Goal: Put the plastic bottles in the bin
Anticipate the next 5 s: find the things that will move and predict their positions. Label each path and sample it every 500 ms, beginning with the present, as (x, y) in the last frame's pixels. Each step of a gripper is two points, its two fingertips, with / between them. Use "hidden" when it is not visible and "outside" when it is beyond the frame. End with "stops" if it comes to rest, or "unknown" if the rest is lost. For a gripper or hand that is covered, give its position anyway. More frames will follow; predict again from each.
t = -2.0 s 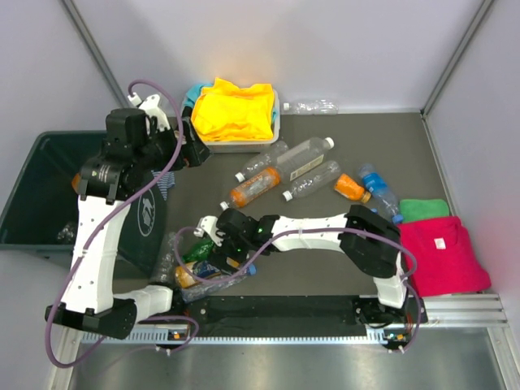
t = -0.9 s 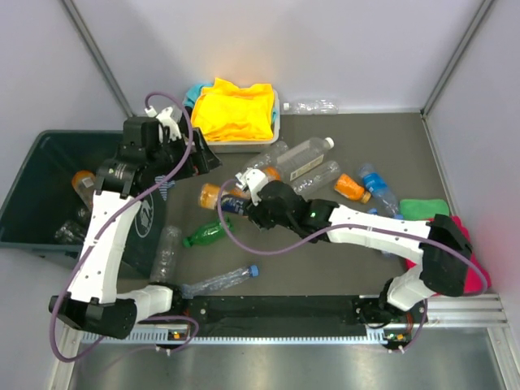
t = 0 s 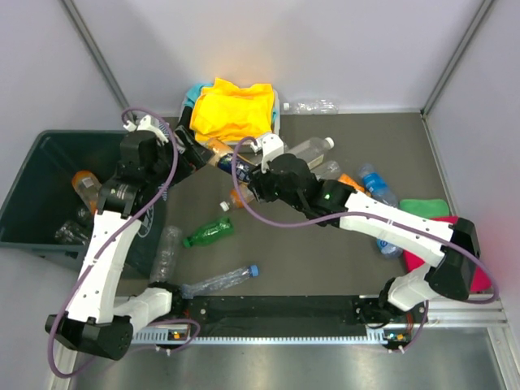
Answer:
orange bottle with dark blue label: (232, 162) (218, 168) hidden hidden (107, 221) hidden hidden hidden hidden (94, 227) (98, 226)
crushed clear bottle with blue cap: (219, 282) (219, 282) (219, 282) (219, 282) (219, 282) (219, 282) (217, 272) (224, 242) (234, 206) (226, 180) (176, 151)
green bottle: (209, 234) (209, 234) (209, 234) (209, 234) (209, 234) (208, 233) (208, 232) (210, 226) (214, 220) stops
robot's left gripper: (189, 168)/(212, 153) (209, 167)/(227, 152) (197, 157)/(211, 147) (83, 121)/(107, 106) (36, 147)/(77, 121) (136, 135)/(173, 128) (179, 156)/(210, 151) (185, 160)/(214, 153) (200, 167)/(226, 161) (213, 171)/(226, 166) (183, 137)/(188, 135)
robot's right gripper: (252, 183)/(264, 176) (237, 188)/(248, 180) (229, 190)/(255, 174) (242, 194)/(268, 179) (241, 208)/(265, 190) (232, 267)/(244, 241) (235, 287)/(242, 266) (246, 265)/(247, 263) (246, 213)/(249, 210) (238, 203)/(242, 199) (239, 202)/(262, 183)

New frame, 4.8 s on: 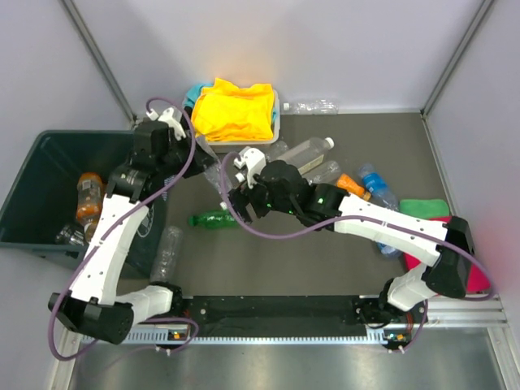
crushed clear bottle with blue cap: (214, 168) (131, 130) hidden hidden (104, 199) (104, 199) (104, 197) (102, 193) (102, 193) hidden hidden
green bottle: (214, 219) (214, 219) (214, 219) (214, 219) (214, 219) (215, 219) (215, 218) (220, 213) (189, 145) (77, 101) hidden
robot's left gripper: (212, 161)/(215, 160) (115, 107)/(122, 103) (36, 132)/(78, 110) (123, 121)/(161, 111) (194, 190)/(220, 179) (202, 215)/(219, 193) (207, 224)/(223, 205) (215, 218)/(227, 209) (186, 138)/(203, 130) (80, 131)/(102, 114) (63, 154)/(97, 128)
robot's right gripper: (231, 210)/(252, 189) (245, 198)/(268, 180) (246, 199)/(270, 182) (236, 216)/(257, 198) (248, 217)/(272, 203) (270, 204)/(297, 196) (280, 203)/(307, 196) (282, 201)/(309, 195) (286, 196)/(314, 191) (279, 190)/(307, 185) (252, 199)/(278, 195)

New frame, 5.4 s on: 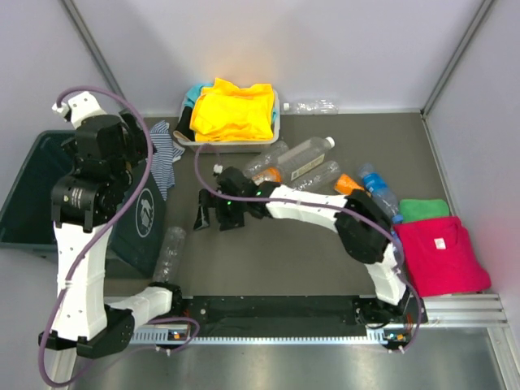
clear bottle with white cap: (169, 258) (168, 258) (171, 257) (184, 226) (219, 176) (219, 173) (200, 159) (120, 138) hidden hidden hidden
robot's left gripper: (106, 158)/(140, 139) (126, 177)/(160, 162) (128, 179)/(161, 164) (122, 165)/(156, 150) (176, 157)/(205, 153) (215, 161)/(231, 162) (197, 141)/(209, 139) (74, 130)/(95, 118) (74, 143)/(114, 127) (179, 134)/(211, 135) (232, 163)/(256, 166)
robot's right gripper: (195, 229)/(219, 229) (161, 246)/(183, 246) (169, 244)/(178, 244) (182, 207)/(193, 205) (220, 157)/(230, 155) (218, 152)/(227, 151) (237, 132)/(256, 139) (288, 142)/(311, 152) (326, 151)/(352, 166) (344, 176)/(370, 190) (339, 184)/(366, 185)

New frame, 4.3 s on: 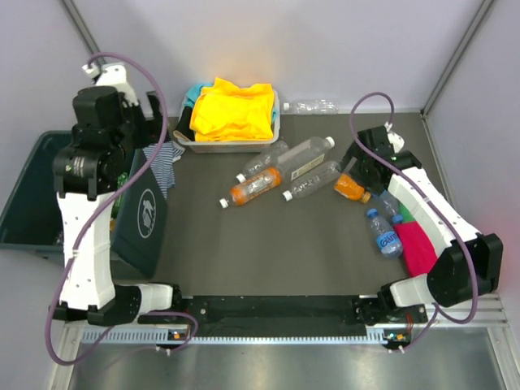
small orange bottle: (351, 188) (349, 191) (347, 193) (337, 185) (312, 169) (287, 164) (275, 152) hidden hidden (112, 204) (112, 204)
robot's left gripper: (129, 129)/(166, 124) (219, 151)/(247, 155) (237, 166)/(260, 168) (243, 174)/(265, 175) (271, 168)/(291, 169) (290, 161)/(299, 162) (232, 138)/(251, 137) (78, 140)/(101, 125) (97, 139)/(135, 125) (216, 144)/(246, 152) (240, 177)/(263, 186)
robot's right gripper: (342, 170)/(367, 186) (339, 182)/(367, 189) (329, 187)/(355, 187) (325, 185)/(344, 187) (291, 153)/(303, 161) (280, 149)/(289, 161) (300, 139)/(313, 157) (305, 143)/(320, 161) (310, 150)/(328, 168) (314, 153)/(333, 171) (319, 155)/(338, 173)

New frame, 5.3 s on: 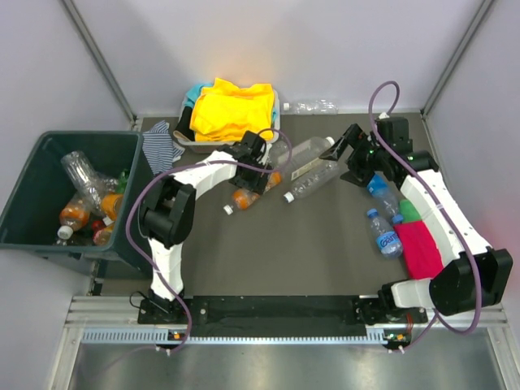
tall orange bottle with white cap: (254, 191) (229, 156) (204, 121) (106, 100) (88, 148) (88, 203) stops
clear bottle with white cap: (262, 161) (261, 162) (260, 163) (265, 170) (264, 169) (261, 167) (260, 167) (261, 168) (259, 167) (248, 169) (207, 112)
robot's left gripper: (243, 187)/(261, 194) (240, 183)/(250, 186) (201, 123)/(215, 124) (105, 108)/(121, 103) (51, 145)/(91, 125) (119, 124)/(158, 118) (226, 146)/(253, 153) (241, 161)/(264, 170) (246, 167)/(261, 173) (242, 173)/(251, 176) (206, 122)/(218, 124)
robot's right gripper: (322, 157)/(341, 175) (322, 156)/(341, 175) (322, 156)/(340, 175) (320, 157)/(338, 175) (316, 156)/(334, 174) (318, 155)/(337, 173) (327, 159)/(348, 176) (331, 166)/(352, 183) (331, 165)/(352, 183) (330, 165)/(351, 183) (328, 163)/(347, 182)

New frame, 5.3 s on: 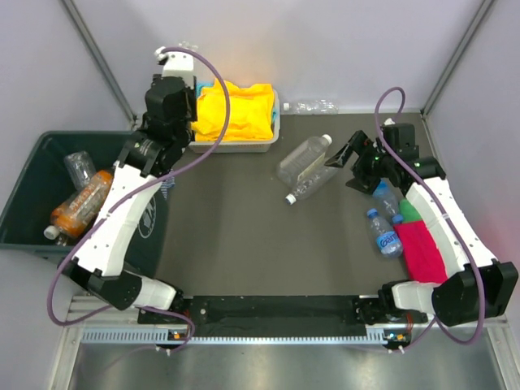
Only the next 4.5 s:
clear bottle with white cap: (184, 81) (81, 100) hidden hidden (58, 209) stops
clear bottle with white cap: (313, 180) (313, 180) (313, 180) (313, 180) (313, 180) (313, 180) (316, 182) (317, 183) (312, 157) (250, 126)
robot's left gripper: (169, 97)/(183, 97) (79, 119)/(94, 111) (23, 174)/(59, 141) (155, 118)/(191, 120) (274, 163)/(299, 177) (298, 180)/(320, 193) (301, 181)/(321, 194) (306, 187)/(316, 193) (303, 166)/(314, 173) (245, 136)/(261, 140)
robot's right gripper: (327, 164)/(347, 182) (325, 162)/(344, 181) (323, 154)/(342, 173) (329, 157)/(349, 175) (356, 164)/(379, 183) (376, 172)/(401, 191) (376, 173)/(403, 192) (377, 174)/(403, 193) (377, 174)/(403, 194) (372, 168)/(397, 188)

